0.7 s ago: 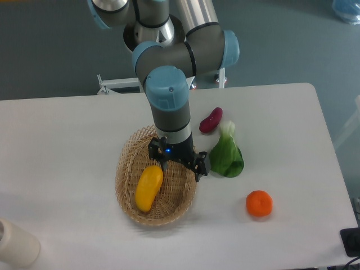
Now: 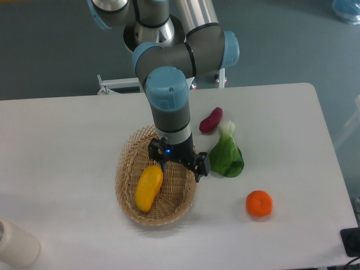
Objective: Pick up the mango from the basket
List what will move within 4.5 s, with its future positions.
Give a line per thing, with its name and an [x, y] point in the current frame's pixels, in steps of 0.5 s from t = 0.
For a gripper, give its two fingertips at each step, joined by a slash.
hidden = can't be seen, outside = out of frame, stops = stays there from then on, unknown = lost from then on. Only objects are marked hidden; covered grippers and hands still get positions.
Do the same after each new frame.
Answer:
yellow mango: [148, 188] [148, 188] [148, 188] [148, 188] [148, 188] [151, 192] [169, 191] [213, 177] [237, 163] [244, 159]
gripper: [197, 179]/[166, 169] [189, 181]/[158, 173] [167, 174]/[139, 165] [165, 179]/[138, 169] [162, 186]/[135, 177] [158, 186]/[142, 181] [179, 190]/[161, 186] [223, 174]/[205, 169] [251, 159]/[235, 153] [255, 156]/[239, 150]

